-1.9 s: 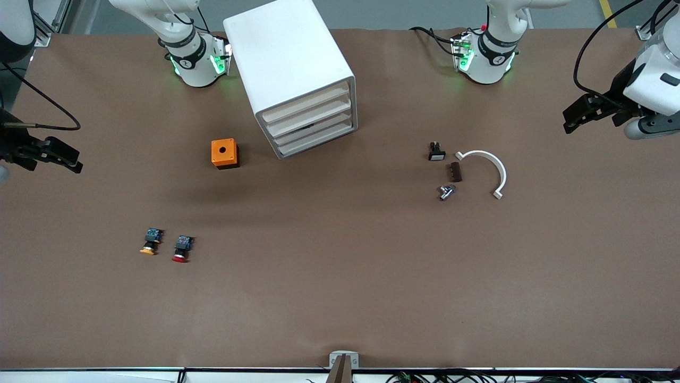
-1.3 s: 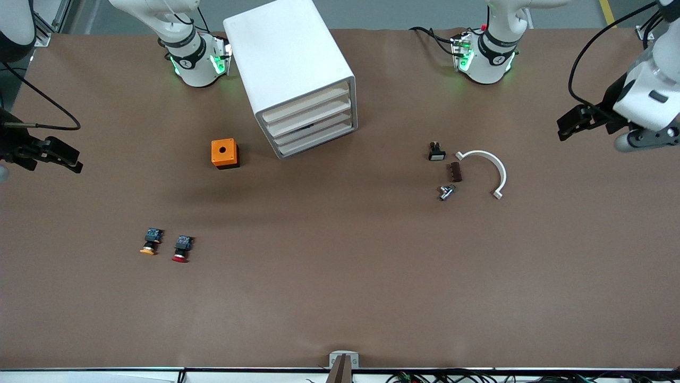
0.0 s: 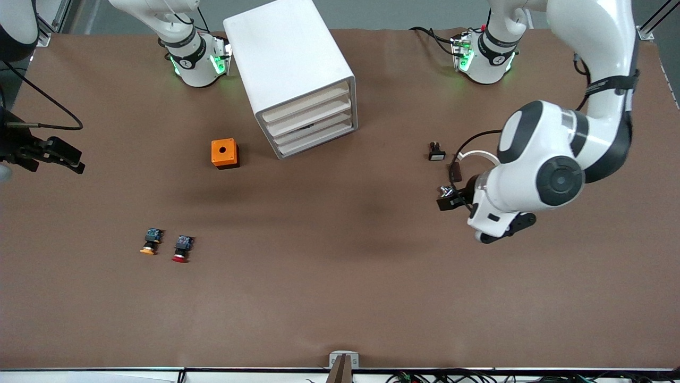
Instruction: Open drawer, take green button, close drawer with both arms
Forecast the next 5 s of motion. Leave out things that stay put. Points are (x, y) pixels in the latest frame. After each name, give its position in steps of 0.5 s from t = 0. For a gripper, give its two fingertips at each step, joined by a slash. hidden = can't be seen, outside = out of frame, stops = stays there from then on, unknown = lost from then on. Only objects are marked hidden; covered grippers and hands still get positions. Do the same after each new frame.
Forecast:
white drawer: (300, 100) (300, 100) (300, 100) (300, 100) (300, 100) (300, 100) (300, 100) (300, 100) (304, 110) (310, 123) (316, 135)
robot's left gripper: (442, 201)/(473, 187) (396, 199)/(417, 174) (375, 187)/(385, 157) (361, 180)/(365, 149) (347, 168)/(344, 142) (337, 144)/(334, 128) (328, 128)/(325, 116) (326, 124)/(325, 120) (328, 130)/(328, 127) (342, 166)/(341, 162) (343, 173)/(341, 165)
robot's right gripper: (39, 168)/(82, 170) (44, 169)/(87, 170) (63, 173)/(105, 172) (82, 178)/(122, 176) (99, 181)/(136, 182) (114, 178)/(149, 185) (132, 175)/(165, 186) (150, 170)/(181, 184) (170, 166)/(200, 182) (190, 163)/(219, 181) (221, 158)/(247, 179)

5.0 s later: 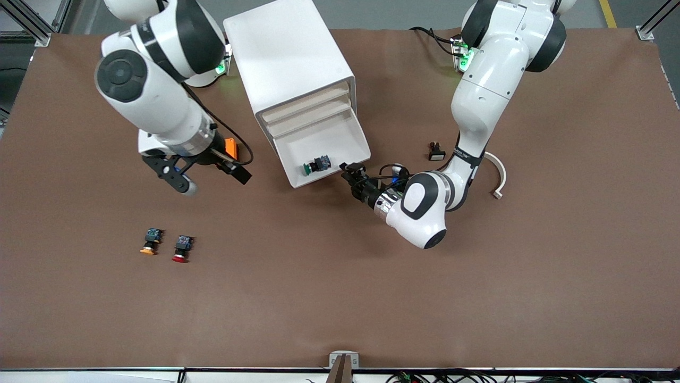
green push button: (317, 165) (317, 165) (317, 165) (317, 165) (317, 165) (317, 165) (317, 165) (284, 184) (250, 204) (222, 225) (212, 243)
robot's left gripper: (343, 173)/(341, 165) (359, 199)/(356, 176) (386, 222)/(388, 191) (426, 235)/(431, 199) (434, 225)/(452, 197) (435, 220)/(461, 202) (426, 221)/(455, 206) (421, 219)/(452, 205) (421, 220)/(451, 207) (416, 216)/(447, 204) (399, 216)/(430, 206)
robot's right gripper: (220, 158)/(246, 179) (263, 154)/(286, 177) (293, 147)/(313, 169) (305, 149)/(323, 170) (308, 153)/(324, 174) (313, 156)/(325, 172) (316, 161)/(323, 171) (300, 168)/(309, 177) (250, 197)/(263, 202) (211, 220)/(225, 220) (209, 238)/(223, 237)

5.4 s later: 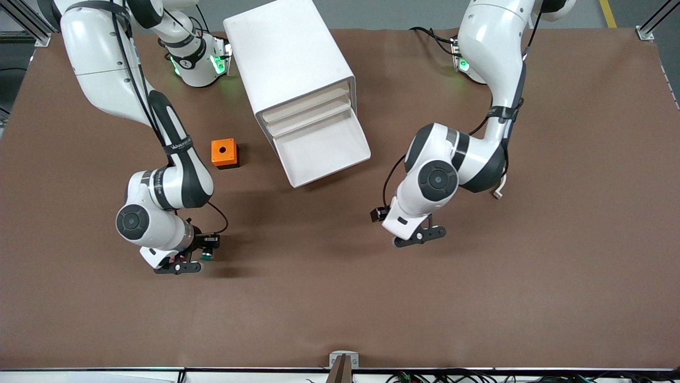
white drawer: (316, 135) (316, 135) (316, 135) (314, 131) (307, 116) (302, 105) stops
robot's left gripper: (381, 218)/(410, 210) (362, 216)/(391, 211) (342, 202)/(370, 196) (325, 183)/(352, 177) (319, 158)/(345, 151) (311, 144)/(336, 136) (322, 166)/(347, 156) (388, 219)/(415, 202) (472, 217)/(505, 200) (532, 186)/(573, 176) (555, 149)/(598, 144)
robot's right gripper: (202, 245)/(215, 244) (201, 248)/(214, 247) (178, 258)/(205, 258) (154, 251)/(186, 250) (99, 224)/(136, 225) (52, 182)/(93, 184) (49, 159)/(91, 160) (49, 158)/(90, 159) (49, 152)/(91, 153) stops

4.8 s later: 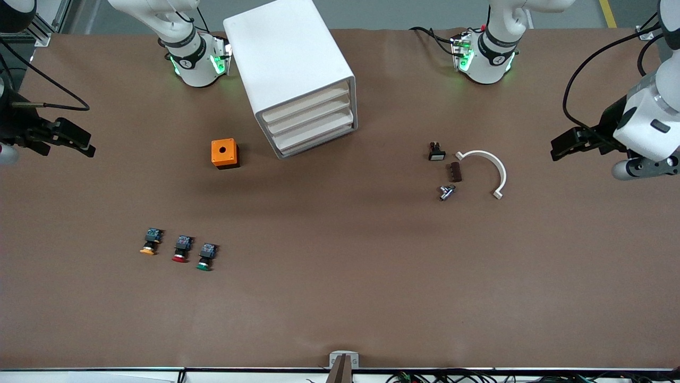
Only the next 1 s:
robot's left gripper: (554, 157)/(598, 150) (553, 137)/(596, 132) (559, 135)/(603, 130)

